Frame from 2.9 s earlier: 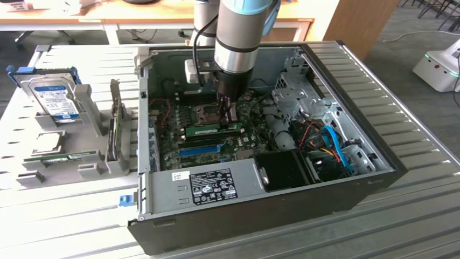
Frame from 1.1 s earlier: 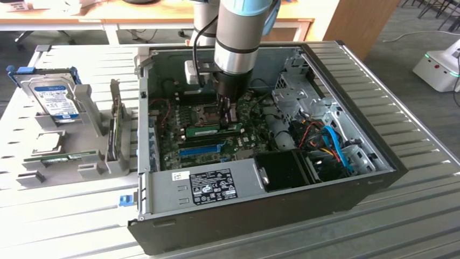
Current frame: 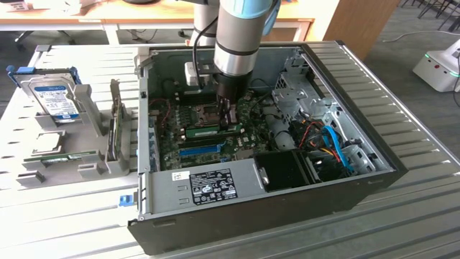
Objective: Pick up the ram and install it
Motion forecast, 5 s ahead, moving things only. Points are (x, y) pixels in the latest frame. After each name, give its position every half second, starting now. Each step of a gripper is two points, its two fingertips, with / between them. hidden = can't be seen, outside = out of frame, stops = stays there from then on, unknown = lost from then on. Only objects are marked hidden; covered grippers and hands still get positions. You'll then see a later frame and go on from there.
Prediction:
robot gripper: (224, 130)/(223, 127) (224, 130)/(223, 127) (224, 130)/(223, 127) (224, 131)/(223, 127) (224, 131)/(223, 127) (224, 131)/(223, 126) (224, 130)/(223, 124) (224, 128)/(223, 121) (225, 126)/(223, 119) (225, 123)/(224, 116) (225, 121)/(224, 114)

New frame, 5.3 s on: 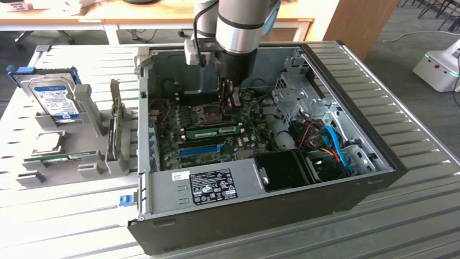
robot gripper: (226, 119)/(224, 112) (226, 117)/(225, 110) (226, 115)/(225, 108) (226, 112)/(225, 105) (226, 110)/(225, 103) (226, 108)/(225, 101) (226, 106)/(225, 99) (227, 105)/(225, 98) stops

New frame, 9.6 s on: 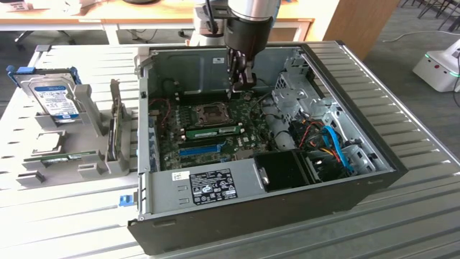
robot gripper: (234, 99)/(233, 91) (237, 99)/(236, 91) (241, 99)/(239, 91) (244, 99)/(243, 91) (244, 99)/(243, 92) (244, 100)/(243, 93) (244, 101)/(243, 94) (244, 102)/(243, 95) stops

